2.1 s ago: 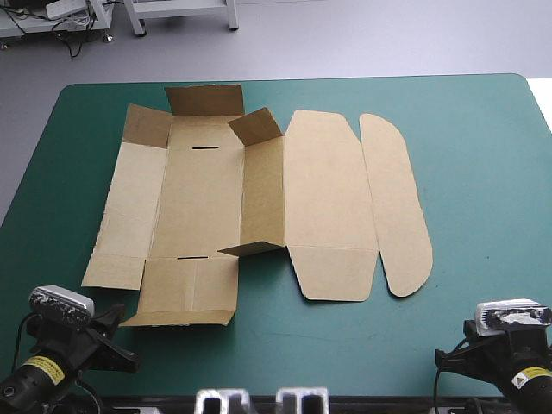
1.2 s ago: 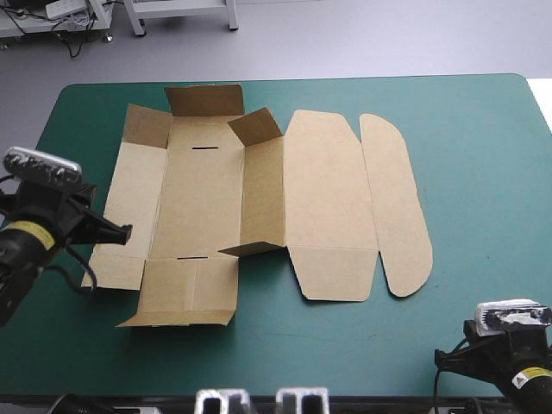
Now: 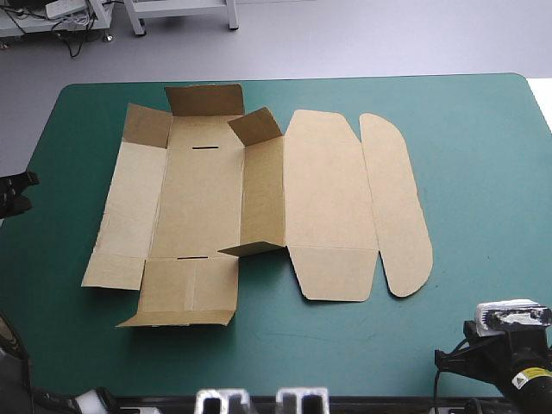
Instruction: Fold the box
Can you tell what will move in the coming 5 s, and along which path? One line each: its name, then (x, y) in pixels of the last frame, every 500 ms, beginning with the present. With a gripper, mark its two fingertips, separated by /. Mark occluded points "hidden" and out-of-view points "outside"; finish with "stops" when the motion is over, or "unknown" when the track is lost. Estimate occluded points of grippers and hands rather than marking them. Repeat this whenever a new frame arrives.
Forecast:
brown cardboard box: (257, 204) (257, 204) (259, 204) (266, 203) (273, 217) (280, 244) (288, 270) (295, 271) stops
left gripper: (30, 204)/(9, 212) (103, 208)/(72, 221) (147, 213)/(119, 221) (154, 211)/(145, 213) (175, 200)/(171, 199) (217, 184)/(215, 181) (258, 169)/(258, 163) (267, 161)/(267, 156) (264, 163)/(264, 158) stops
right gripper: (467, 322)/(520, 316) (467, 322)/(520, 316) (467, 322)/(520, 316) (466, 322)/(520, 316) (466, 307)/(520, 301) (468, 281)/(521, 275) (471, 255)/(523, 249) (467, 187)/(511, 183) (449, 134)/(480, 132) (425, 124)/(446, 125) (408, 148)/(420, 149)

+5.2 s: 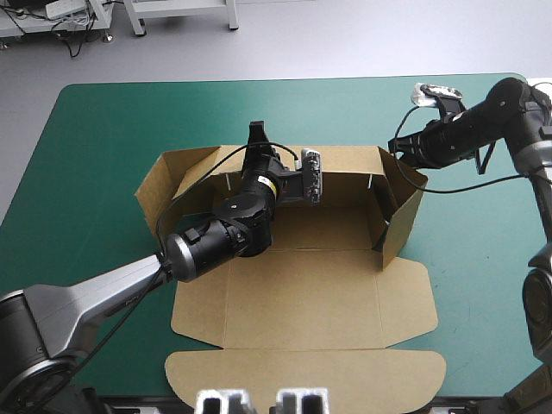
brown cardboard box: (294, 273) (291, 272) (291, 272) (291, 272) (291, 271) (295, 268) (303, 266) (305, 266) (311, 266) (305, 271) (298, 276)
left gripper: (264, 164)/(264, 159) (265, 162)/(265, 156) (267, 160)/(267, 155) (267, 160)/(267, 155) (267, 160)/(267, 155) (266, 157)/(266, 152) (269, 164)/(270, 149) (286, 185)/(288, 144) (316, 191)/(316, 135) (217, 179)/(198, 145) (111, 165)/(72, 155)
right gripper: (400, 159)/(408, 160) (384, 184)/(388, 187) (384, 205)/(387, 209) (379, 208)/(382, 213) (365, 203)/(370, 208) (362, 193)/(372, 201) (364, 180)/(376, 196) (363, 176)/(372, 193) (363, 175)/(371, 192) (362, 181)/(370, 191) (362, 187)/(369, 191)

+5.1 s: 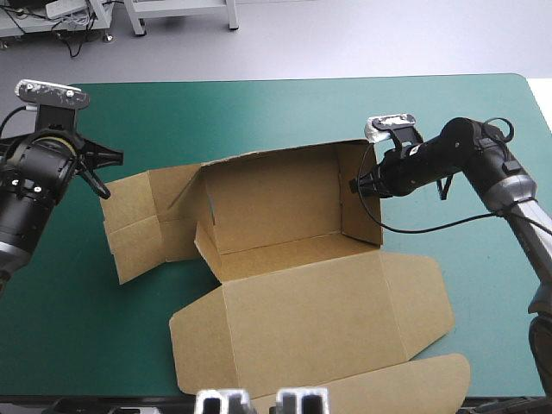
brown cardboard box: (296, 278) (297, 270) (298, 263) (300, 258) (304, 260) (308, 263) (303, 224) (285, 199) (296, 188) (292, 186) (286, 188)
left gripper: (85, 162)/(41, 158) (75, 173)/(37, 168) (65, 183)/(33, 178) (60, 190)/(33, 185) (74, 183)/(48, 178) (88, 176)/(63, 170) (69, 166)/(60, 160) (87, 140)/(82, 135) (133, 124)/(131, 120) (147, 129)/(145, 125) (153, 136)/(151, 130)
right gripper: (361, 188)/(369, 191) (363, 168)/(377, 172) (365, 149)/(384, 152) (365, 137)/(387, 140) (359, 154)/(375, 155) (352, 171)/(364, 170) (379, 126)/(388, 125) (392, 96)/(401, 96) (394, 87)/(403, 87) (366, 94)/(375, 93) (351, 95)/(359, 94)

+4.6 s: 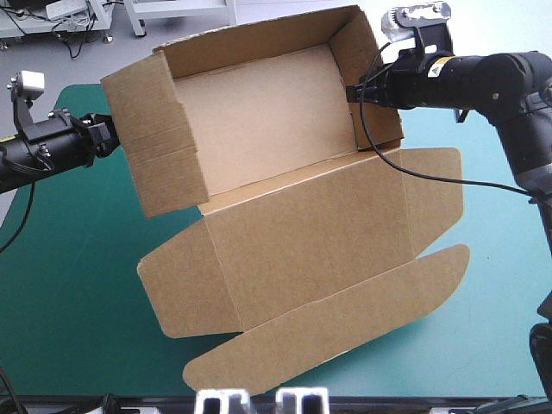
brown cardboard box: (292, 186) (285, 188) (278, 190) (266, 200) (247, 222) (249, 249) (265, 273) (264, 273) (262, 273) (264, 265) (265, 259)
left gripper: (148, 130)/(146, 126) (154, 136)/(151, 130) (159, 143)/(157, 134) (158, 151)/(156, 142) (148, 161)/(144, 156) (166, 176)/(158, 172) (202, 192)/(191, 189) (204, 193)/(191, 190) (207, 194)/(192, 191) (213, 192)/(188, 187) (211, 172)/(177, 165)
right gripper: (361, 95)/(370, 94) (349, 96)/(357, 94) (336, 96)/(344, 95) (322, 105)/(331, 103) (308, 128)/(317, 127) (315, 160)/(324, 159) (337, 194)/(346, 193) (332, 193)/(342, 192) (328, 191)/(338, 190) (321, 185)/(343, 182) (326, 165)/(357, 160)

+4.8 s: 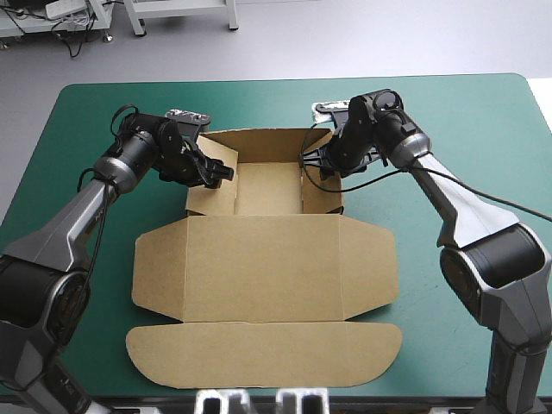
brown cardboard box: (265, 259) (265, 259) (265, 259) (265, 259) (269, 264) (303, 258) (357, 245) (410, 233) (431, 228) stops
left gripper: (216, 185)/(181, 179) (201, 145)/(168, 138) (140, 72)/(91, 68) (93, 192)/(31, 186) (101, 275)/(44, 264) (104, 306)/(49, 293) (104, 302)/(49, 291) (104, 299)/(49, 288) (104, 284)/(49, 275) (109, 284)/(56, 273) (124, 305)/(73, 292)
right gripper: (323, 178)/(354, 173) (334, 140)/(365, 135) (334, 122)/(364, 118) (326, 154)/(355, 150) (327, 170)/(342, 167) (368, 172)/(380, 170) (436, 163)/(452, 164) (504, 155)/(524, 158) (521, 128)/(549, 132) (467, 218)/(508, 216) (456, 295)/(504, 292)

